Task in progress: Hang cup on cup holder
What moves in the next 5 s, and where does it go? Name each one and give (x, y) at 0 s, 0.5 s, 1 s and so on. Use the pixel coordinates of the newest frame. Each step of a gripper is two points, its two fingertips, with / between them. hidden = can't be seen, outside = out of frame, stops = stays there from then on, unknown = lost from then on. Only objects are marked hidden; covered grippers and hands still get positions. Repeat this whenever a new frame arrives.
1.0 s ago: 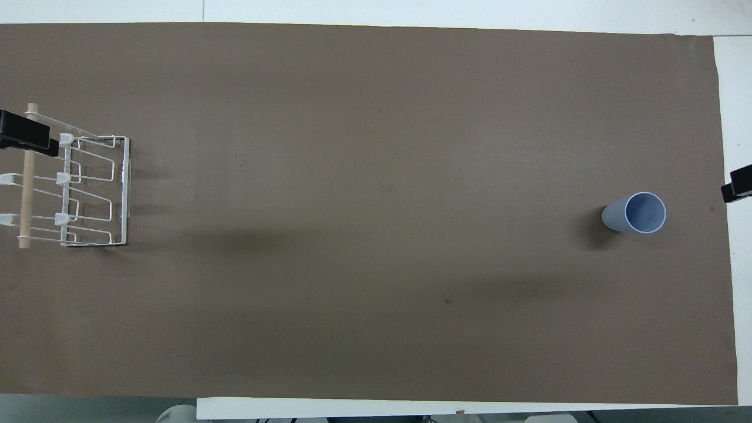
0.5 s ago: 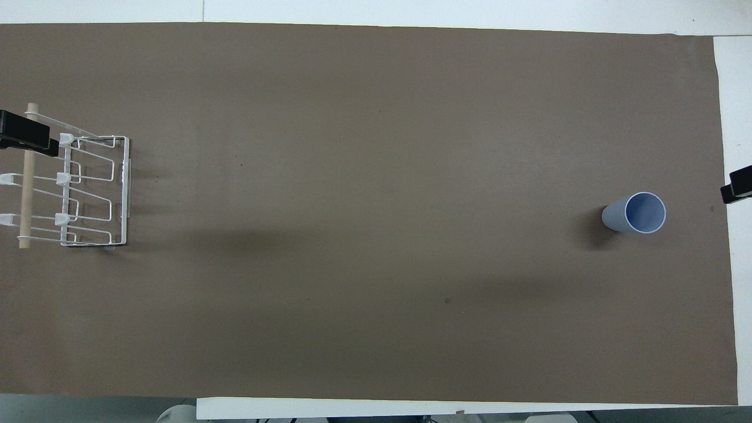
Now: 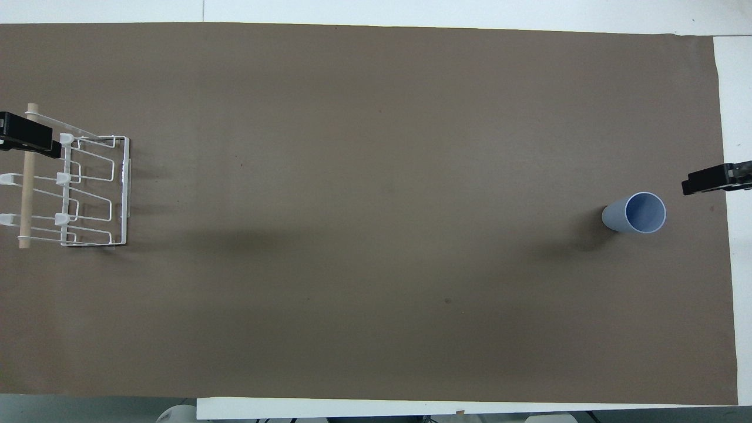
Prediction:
blue plastic cup: (636, 213) (636, 213) (635, 213) (633, 210) (627, 201) (506, 160) (371, 145) (311, 172) (309, 175) (290, 176) (220, 175)
robot's left gripper: (53, 150)/outside (53, 153)/outside (59, 165)/outside (61, 161)/outside (85, 138)/(41, 182) (170, 135)/(152, 198) (258, 129)/(252, 194) (285, 133)/(282, 197) (304, 155)/(301, 201) (289, 160)/(288, 204) (184, 156)/(180, 197)
robot's right gripper: (750, 183)/(692, 187) (694, 202)/(652, 209) (673, 202)/(638, 211) (655, 209)/(643, 212) (647, 202)/(645, 203) (516, 162)/(515, 162) (377, 165)/(375, 164) (335, 186)/(333, 184) (331, 189)/(330, 187) (331, 193)/(324, 187) (426, 161)/(395, 135)

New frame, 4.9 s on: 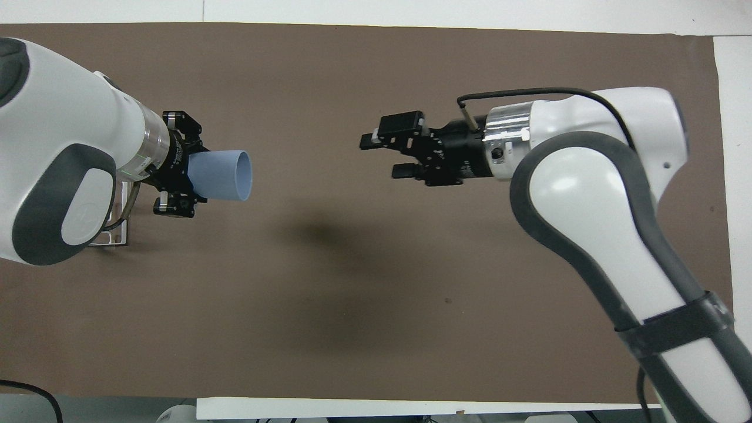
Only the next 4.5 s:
blue plastic cup: (220, 175) hidden (35, 116) (35, 123) (58, 126) (86, 149) hidden (90, 153) stops
robot's left gripper: (208, 155)/(206, 197) (101, 137)/(90, 178) (44, 101)/(33, 142) (26, 104)/(18, 144) (53, 104)/(39, 142) (57, 93)/(38, 138) (42, 103)/(7, 145) (78, 127)/(27, 159) (69, 149)/(6, 172) (97, 172)/(35, 177)
robot's right gripper: (386, 172)/(361, 146) (604, 161)/(557, 148) outside/(688, 181) outside/(698, 185) outside/(703, 186) outside/(712, 192) stops

